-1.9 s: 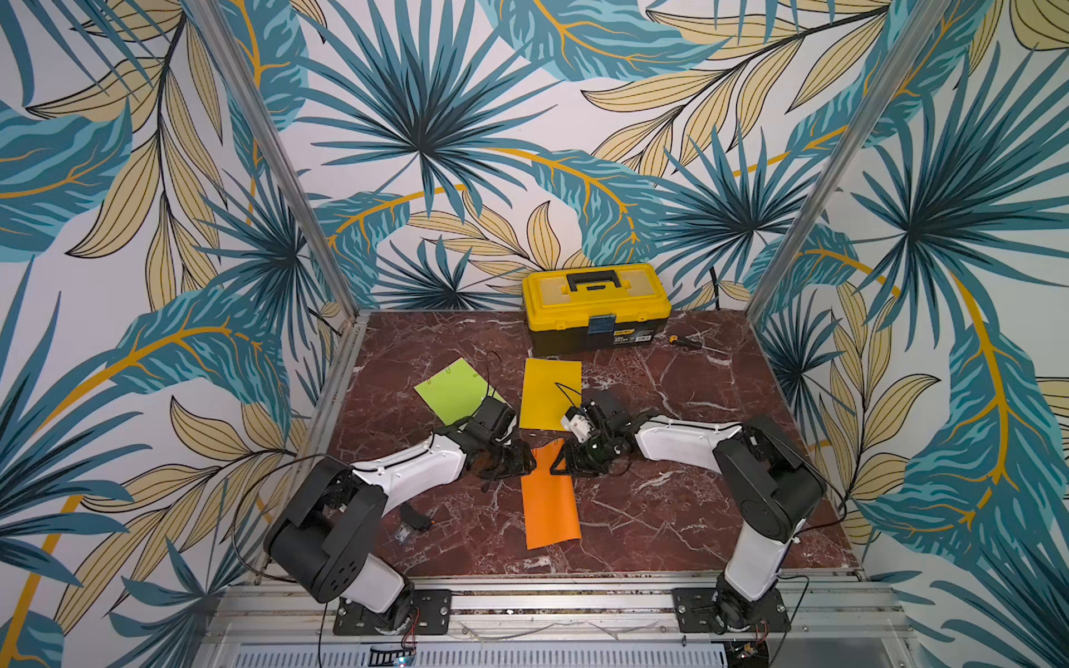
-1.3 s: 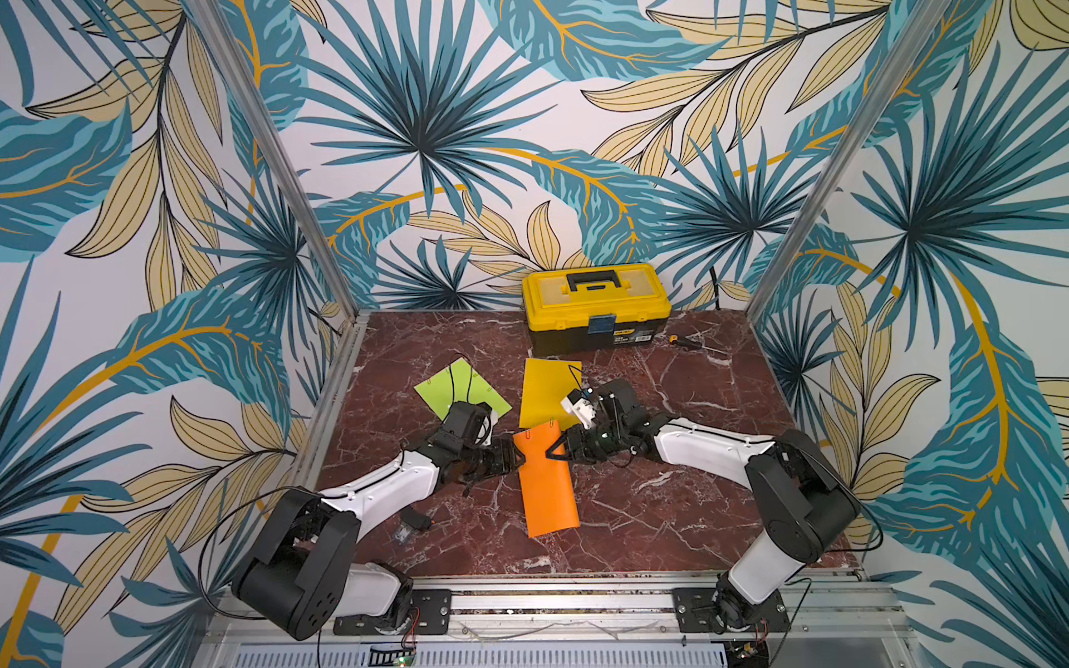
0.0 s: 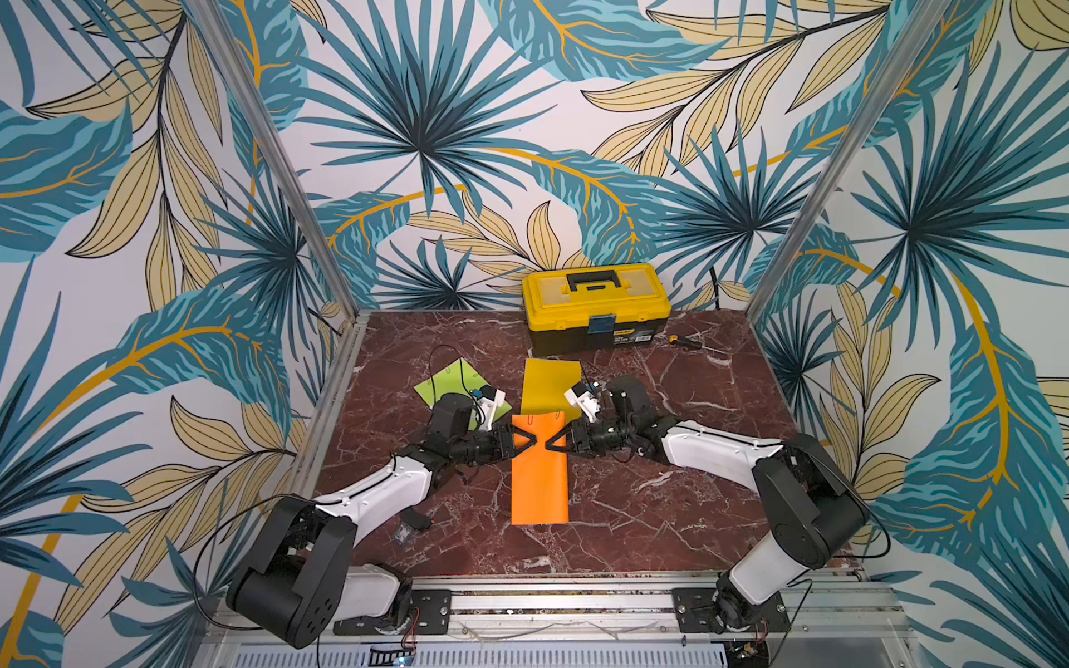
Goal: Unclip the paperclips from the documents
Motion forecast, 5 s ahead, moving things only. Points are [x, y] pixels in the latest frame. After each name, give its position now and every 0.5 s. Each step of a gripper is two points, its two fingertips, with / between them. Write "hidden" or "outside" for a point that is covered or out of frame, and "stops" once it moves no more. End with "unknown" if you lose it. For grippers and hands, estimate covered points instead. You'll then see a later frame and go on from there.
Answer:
blue paperclip: [529, 421] [533, 423] [534, 424] [532, 428] [530, 432] [538, 431] [546, 435] stops
pale paperclip: [553, 419] [556, 421] [558, 426] [556, 433] [555, 441] [564, 441] [571, 444] [578, 438] stops
right gripper: [545, 444]/[546, 446] [546, 448]/[548, 449] [550, 451]/[551, 456] [561, 446]/[563, 451] [572, 442]/[575, 447] [574, 427]/[576, 437] [574, 411]/[566, 429] [562, 409]/[559, 428] [557, 415]/[557, 433] [554, 421]/[555, 435] [552, 425]/[553, 433]

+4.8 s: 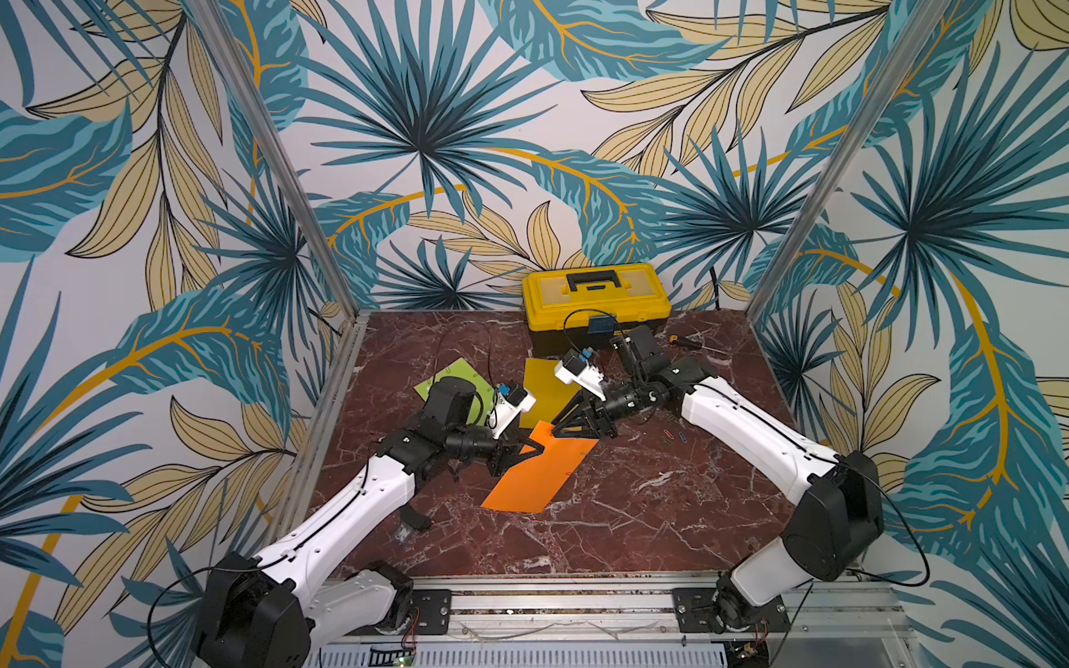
blue paperclip: [553, 431] [553, 429] [553, 429] [553, 429] [551, 433] [551, 433] [558, 419] [573, 404] [621, 411] [660, 435] [672, 448]
right gripper: [553, 424]/[553, 434] [551, 427]/[553, 431] [552, 427]/[554, 430] [553, 426]/[555, 429] [553, 426]/[555, 429] [553, 426]/[555, 429] [558, 415]/[560, 418] [573, 400]/[574, 404] [621, 408]/[623, 411] [660, 431]/[662, 435] [672, 445]/[674, 448]

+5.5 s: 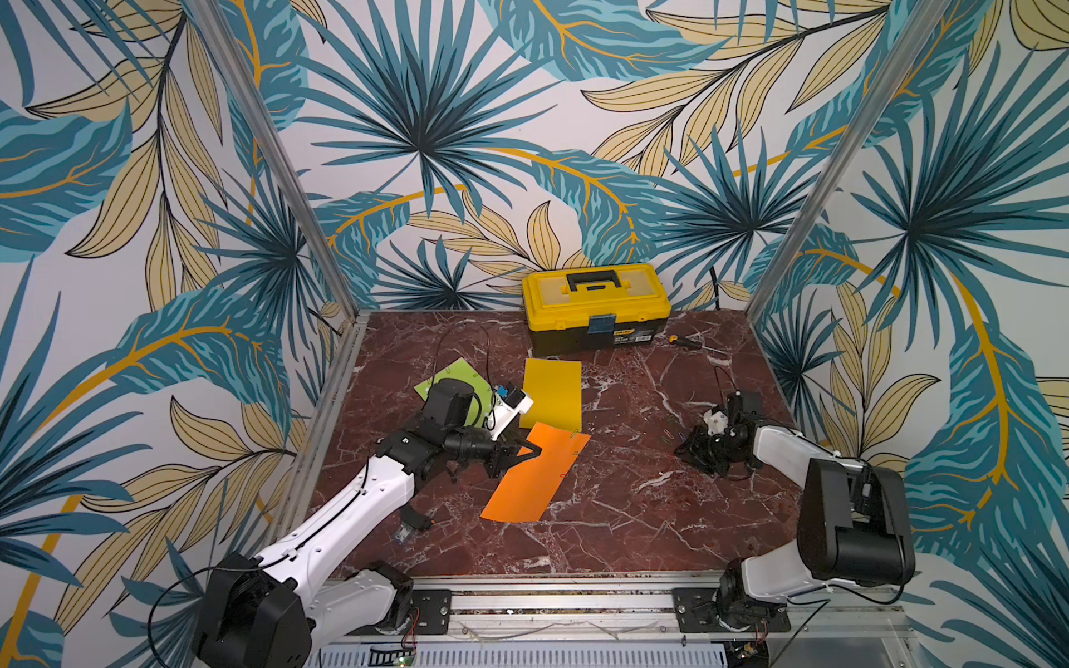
orange paper sheet: [534, 473] [536, 470] [537, 457] [539, 447] [540, 444] [541, 441] [541, 448] [545, 453] stops
pale paperclip: [575, 438] [576, 435] [577, 420] [579, 410] [580, 408] [581, 406] [579, 409] [578, 413] [575, 416] stops
left gripper: [541, 451]/[541, 453] [542, 448]/[542, 450] [542, 435]/[542, 437] [541, 426]/[541, 427] [540, 422]/[540, 424] [540, 419]/[540, 421] [538, 423]/[538, 424] [540, 426]/[540, 428] [544, 428]/[544, 429] stops
right gripper: [673, 451]/[676, 456] [656, 431]/[663, 441] [628, 413]/[631, 426] [607, 411]/[610, 424] [592, 413]/[597, 424] [576, 416]/[585, 424] [575, 413]/[579, 419] [575, 415]/[576, 418] [573, 420]/[575, 423] [573, 425]/[577, 430] [577, 421]/[579, 433]

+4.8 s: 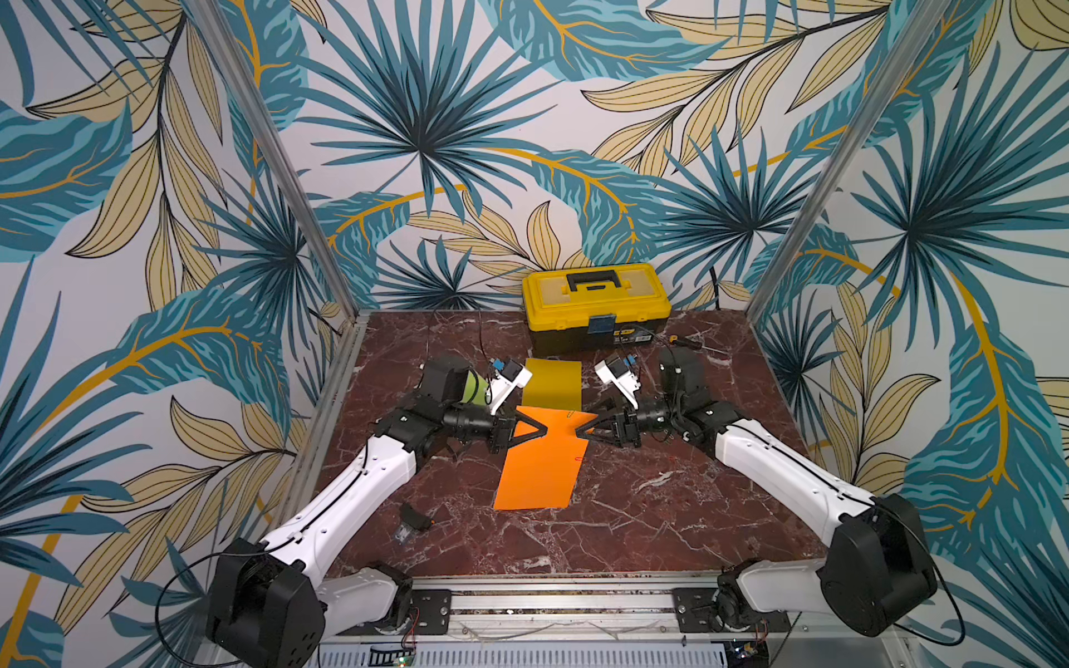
orange paper sheet: [543, 458] [538, 464] [534, 475] stops
left gripper: [548, 429]/[548, 431] [546, 438]/[546, 439] [542, 448]/[542, 450] stops
right gripper: [576, 429]/[581, 436] [578, 409]/[576, 428] [567, 411]/[567, 427] [563, 420]/[563, 432] [563, 424]/[563, 431] [562, 427]/[563, 431] [561, 428]/[563, 431] [561, 428]/[563, 431] [563, 426]/[564, 430] [565, 423]/[566, 426] [587, 407]/[589, 411]

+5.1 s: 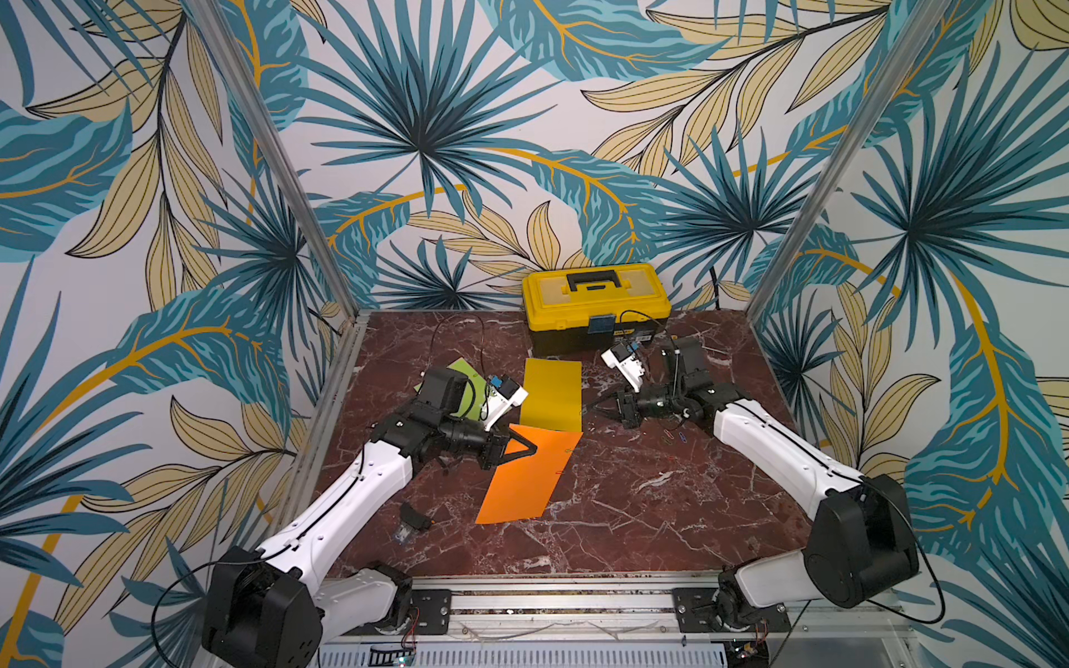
orange paper sheet: [528, 473] [529, 467] [529, 464] [529, 464] [529, 464] [529, 464] [532, 454] stops
pale paperclip: [591, 407] [638, 423] [661, 436] [664, 447] stops
left gripper: [536, 449]/[536, 451] [537, 442]/[537, 444] [538, 439]/[538, 441] [538, 439]/[538, 441] [538, 439]/[538, 441] [538, 439]/[538, 441] [537, 428]/[537, 430] [536, 418]/[536, 419] stops
right gripper: [591, 404]/[593, 407] [638, 420]/[639, 423] [661, 433]/[662, 436] [663, 443]/[665, 446] [664, 444]/[668, 450] [662, 434]/[668, 443] [629, 418]/[635, 428] [596, 401]/[601, 414] [581, 405]/[586, 414] [566, 408]/[571, 414] [561, 409]/[565, 413]

